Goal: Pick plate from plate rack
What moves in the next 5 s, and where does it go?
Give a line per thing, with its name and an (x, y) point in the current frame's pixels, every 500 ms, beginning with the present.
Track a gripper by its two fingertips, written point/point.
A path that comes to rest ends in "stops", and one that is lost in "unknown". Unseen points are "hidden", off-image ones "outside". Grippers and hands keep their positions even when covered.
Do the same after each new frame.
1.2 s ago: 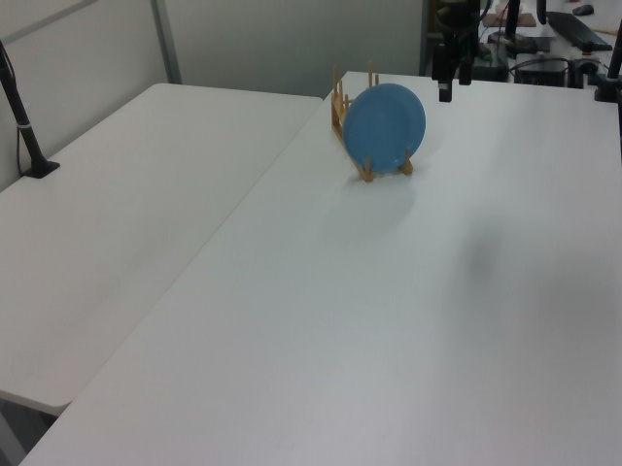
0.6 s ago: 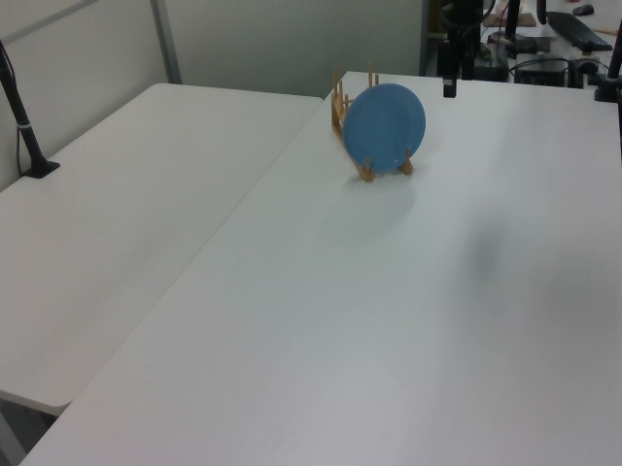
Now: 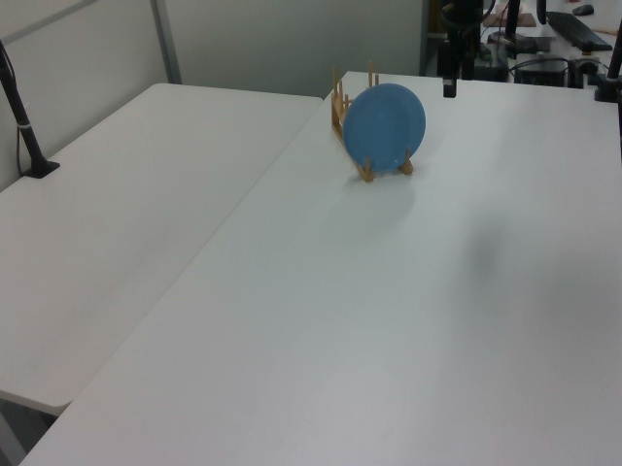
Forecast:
blue plate: (384, 128) (384, 128) (384, 128) (384, 128) (384, 128) (384, 128) (377, 127) (370, 120) (365, 95) (356, 102) (392, 156)
gripper: (467, 80)/(451, 97) (465, 79)/(449, 95) (445, 59)/(430, 79) (409, 52)/(398, 78) (383, 69)/(377, 91) (382, 69)/(379, 89) (379, 85)/(379, 89) (378, 82)/(378, 84) (375, 48)/(375, 51) (373, 49)/(372, 51) (408, 137)/(407, 138)

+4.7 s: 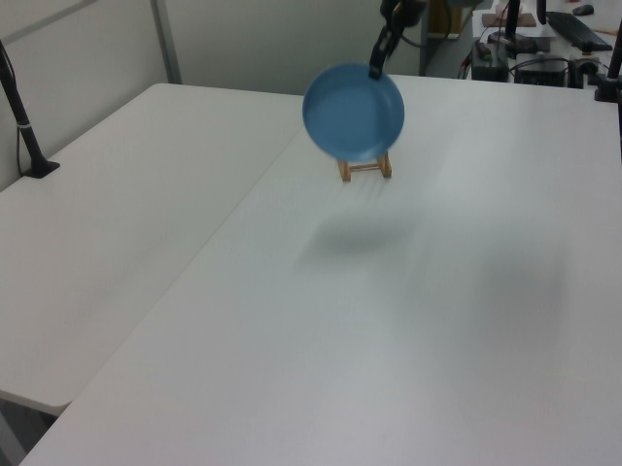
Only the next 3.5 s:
blue plate: (353, 113) (414, 180) (461, 222) (469, 230) (484, 231) stops
gripper: (376, 79)/(375, 80) (429, 161)/(428, 162) (460, 188)/(460, 190) (470, 185)/(471, 194) (467, 170)/(467, 187) (461, 142)/(454, 160) (469, 107)/(460, 127) unknown

